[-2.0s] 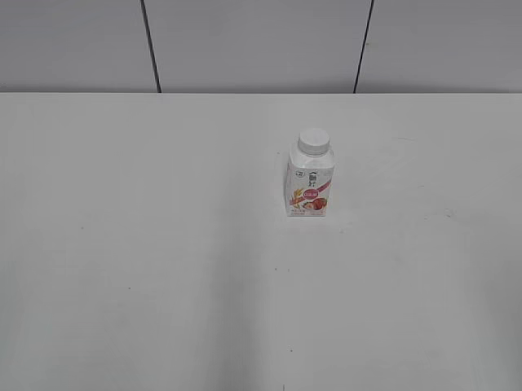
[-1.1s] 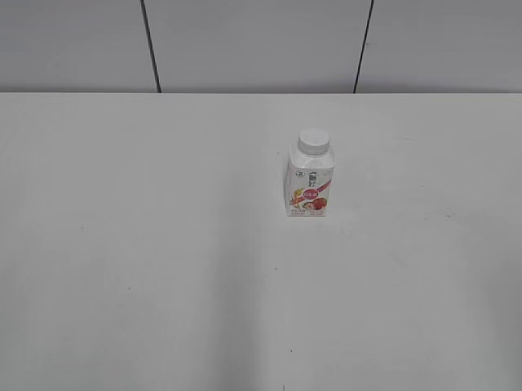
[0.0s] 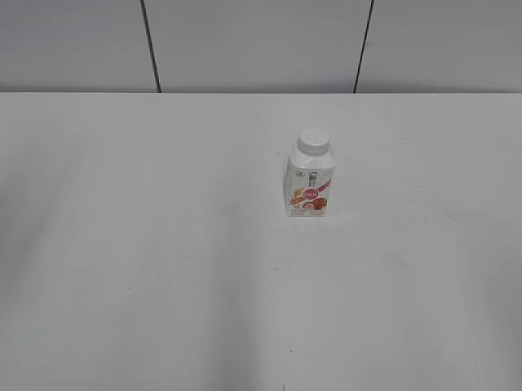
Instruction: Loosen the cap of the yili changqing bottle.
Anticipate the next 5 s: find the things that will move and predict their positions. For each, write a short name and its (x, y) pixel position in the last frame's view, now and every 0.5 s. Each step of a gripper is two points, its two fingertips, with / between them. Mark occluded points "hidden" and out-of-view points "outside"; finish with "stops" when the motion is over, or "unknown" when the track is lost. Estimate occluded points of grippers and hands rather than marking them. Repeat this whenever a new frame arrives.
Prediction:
robot's left gripper: outside outside/(17, 89) (97, 133)/(123, 147) (152, 138)/(166, 160) (199, 127)/(211, 158) (251, 154)/(257, 181) (287, 165)/(291, 191) (305, 174)/(310, 199) (315, 177)/(321, 201) (320, 185)/(325, 211) (321, 190)/(324, 209)

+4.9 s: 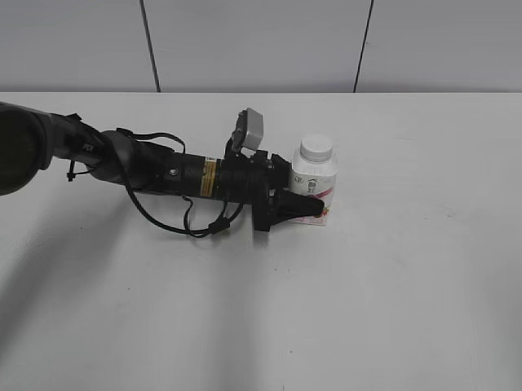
white yogurt bottle: (312, 185) (312, 184) (293, 172) (279, 177) (271, 179) (270, 179) (269, 179) (274, 180) (281, 181) stops
white bottle cap: (316, 147) (316, 146) (298, 134) (284, 139) (276, 141) (274, 141) (272, 142) (276, 143) (284, 144) stops
robot's left gripper: (321, 190)/(324, 209) (321, 189)/(324, 207) (300, 171)/(303, 189) (289, 187)/(290, 206) (282, 172)/(285, 190) (278, 184)/(282, 202) (279, 184)/(283, 203) (281, 179)/(285, 197) (294, 183)/(299, 202) stops
robot's right gripper: outside outside outside outside outside outside outside (482, 116)/outside (332, 87)/(380, 102) (282, 121)/(326, 131) (270, 122)/(313, 130)

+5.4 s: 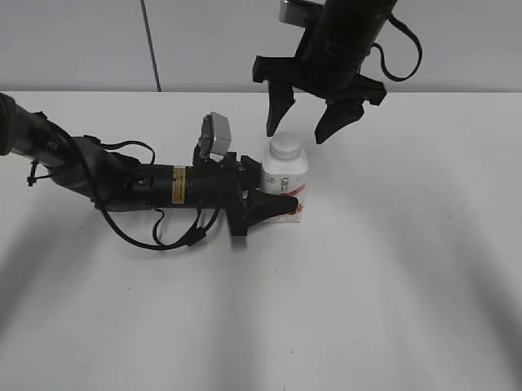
robot's right gripper: (271, 133)/(314, 139) (269, 134)/(308, 140) (268, 142)/(306, 148) (269, 149)/(300, 155) (270, 151)/(299, 152) (275, 157)/(295, 147) (283, 164)/(288, 145) (290, 165)/(286, 144) (292, 167)/(288, 142) (280, 160)/(280, 130) (264, 132)/(299, 124)

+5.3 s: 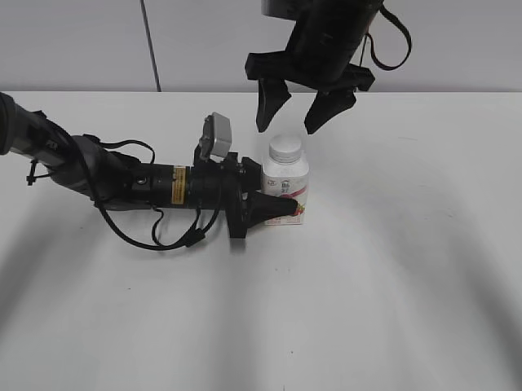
robot's right gripper: (262, 129)/(304, 130) (262, 150)/(304, 154) (266, 152)/(301, 155) (270, 152)/(299, 154) (273, 157)/(297, 152) (280, 162)/(290, 146) (286, 164)/(283, 144) (286, 164)/(282, 144) (285, 166)/(281, 142) (281, 166)/(278, 137) (269, 154)/(285, 132)

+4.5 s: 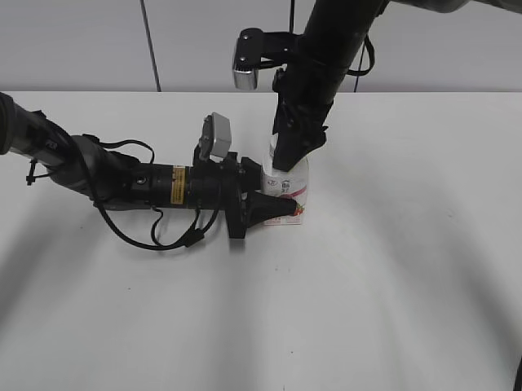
white bottle cap: (285, 146) (286, 146) (286, 146) (286, 146) (286, 146) (286, 146) (287, 146) (287, 146) (287, 145) (288, 143) (292, 124)
robot's right gripper: (281, 167)/(278, 138) (269, 154)/(285, 132) (258, 131)/(296, 128) (271, 127)/(314, 131) (267, 137)/(310, 142) (262, 146)/(303, 152) (268, 147)/(298, 151) (271, 152)/(296, 147) (279, 158)/(286, 141) (284, 158)/(286, 138) (285, 135)/(288, 115)

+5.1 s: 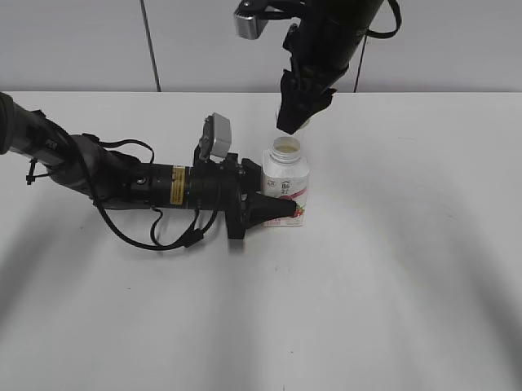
white bottle cap: (293, 117) (360, 98) (443, 144) (457, 191) (454, 203) (451, 204) (445, 209) (440, 212) stops
robot's left gripper: (293, 191)/(297, 209) (293, 191)/(297, 209) (294, 192)/(297, 210) (293, 192)/(297, 209) (293, 191)/(297, 208) (293, 191)/(297, 208) (293, 191)/(297, 208) (293, 189)/(298, 212) (295, 173)/(301, 199) (300, 133)/(306, 158) (287, 79)/(294, 111)
robot's right gripper: (287, 129)/(292, 109) (349, 106)/(369, 96) (428, 149)/(452, 148) (442, 204)/(468, 204) (438, 201)/(464, 202) (438, 201)/(465, 202) (435, 201)/(467, 203) (434, 199)/(466, 203) (434, 199)/(466, 203) (440, 178)/(473, 182) (445, 154)/(479, 158)

